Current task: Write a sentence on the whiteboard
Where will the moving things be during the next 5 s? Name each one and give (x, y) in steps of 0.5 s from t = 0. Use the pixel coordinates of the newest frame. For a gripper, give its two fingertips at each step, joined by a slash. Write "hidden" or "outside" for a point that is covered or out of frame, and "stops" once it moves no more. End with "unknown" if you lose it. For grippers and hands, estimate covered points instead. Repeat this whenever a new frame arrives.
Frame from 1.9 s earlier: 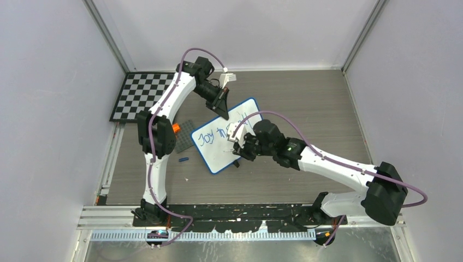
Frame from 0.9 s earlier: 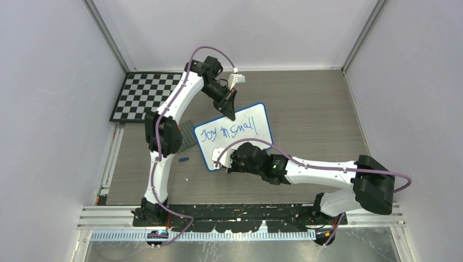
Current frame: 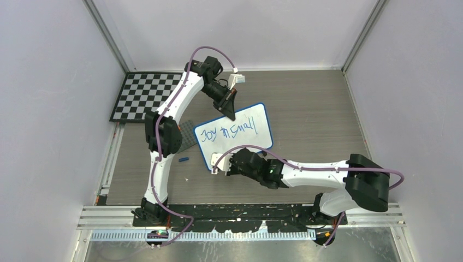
robot's right gripper: (230, 157)/(230, 155) (233, 155)/(234, 153) (229, 152)/(230, 150) (229, 155)/(229, 152) (232, 160)/(232, 158) (235, 157)/(235, 154) (235, 149)/(235, 147) (234, 150)/(235, 148) (237, 158)/(237, 155) (236, 156)/(237, 153) (236, 151)/(237, 149)

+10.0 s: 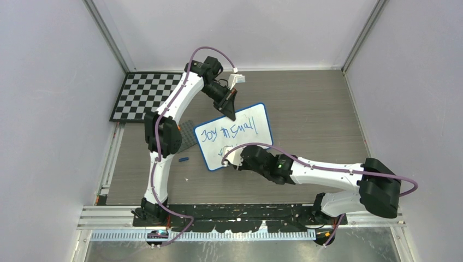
robot's right gripper: (247, 154)/(248, 152) (245, 149)/(246, 147) (245, 150)/(246, 148) (248, 148)/(249, 145) (251, 152)/(252, 150) (253, 147)/(254, 145) (255, 147)/(256, 145) (254, 146)/(255, 144) (254, 151)/(254, 149) (255, 149)/(256, 147) (256, 146)/(257, 144)

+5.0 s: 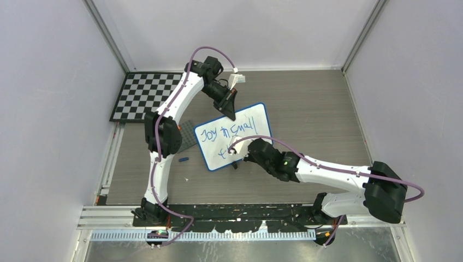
white marker pen: (241, 150) (242, 152) (242, 155) (245, 152) (248, 147) (247, 146) (246, 147) (247, 149) (246, 153) (246, 153) (250, 151)
robot's right gripper: (256, 146)/(257, 144) (256, 151)/(257, 148) (255, 156)/(255, 154) (255, 151)/(256, 149) (262, 147)/(263, 145) (261, 144)/(262, 142) (259, 147)/(260, 145) (262, 149)/(263, 147) (262, 154)/(263, 152) stops

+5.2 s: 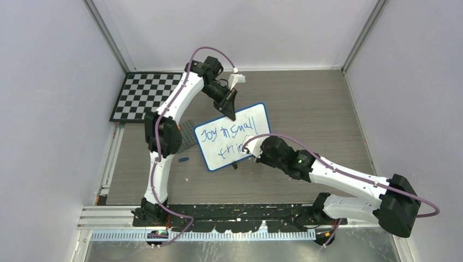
white marker pen: (252, 151) (250, 149) (253, 147) (263, 143) (273, 126) (274, 122) (272, 124) (270, 123) (268, 121) (251, 125) (245, 130)
blue marker cap: (184, 159) (184, 159) (184, 159) (184, 159) (184, 159) (184, 159) (184, 159) (182, 159) (181, 159) (210, 147) (223, 141)
robot's left gripper: (236, 120)/(236, 120) (236, 120)/(236, 120) (235, 121)/(237, 122) (229, 101)/(238, 109) (160, 110)/(169, 117) (170, 144)/(174, 155) (179, 154)/(180, 166) (183, 159)/(183, 164) (179, 160)/(179, 161) (206, 141)/(206, 141) (222, 140)/(222, 141)
robot's right gripper: (265, 153)/(266, 151) (267, 151)/(268, 149) (264, 147)/(266, 145) (262, 138)/(263, 136) (268, 126)/(269, 124) (270, 123)/(271, 121) (267, 125)/(269, 124) (266, 124)/(267, 123) (263, 122)/(264, 121) (246, 129)/(247, 128) (243, 133)/(244, 132)

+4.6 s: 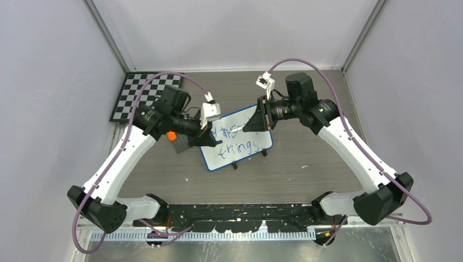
white marker pen: (246, 127) (245, 131) (245, 131) (246, 132) (247, 132) (247, 135) (245, 137) (245, 135) (243, 135) (242, 163) (241, 160)
blue marker cap: (218, 143) (224, 140) (229, 137) (231, 137) (233, 138) (233, 142) (232, 143) (232, 140) hidden (253, 169) (250, 169)
robot's left gripper: (215, 142)/(215, 143) (222, 140)/(223, 141) (226, 138)/(226, 139) (230, 138)/(230, 139) (231, 138)/(232, 139) (233, 142)/(234, 142) (233, 137)/(234, 141) (231, 127)/(233, 140) (233, 140)/(233, 142) (226, 152)/(225, 153) (228, 147)/(226, 148)
robot's right gripper: (244, 129)/(245, 128) (243, 134)/(244, 133) (242, 134)/(243, 133) (241, 135)/(242, 134) (242, 136)/(242, 135) (242, 139)/(243, 139) (243, 139)/(243, 138) (242, 138)/(243, 137) (241, 140)/(244, 137) (243, 148)/(247, 145) (238, 163)/(240, 161)

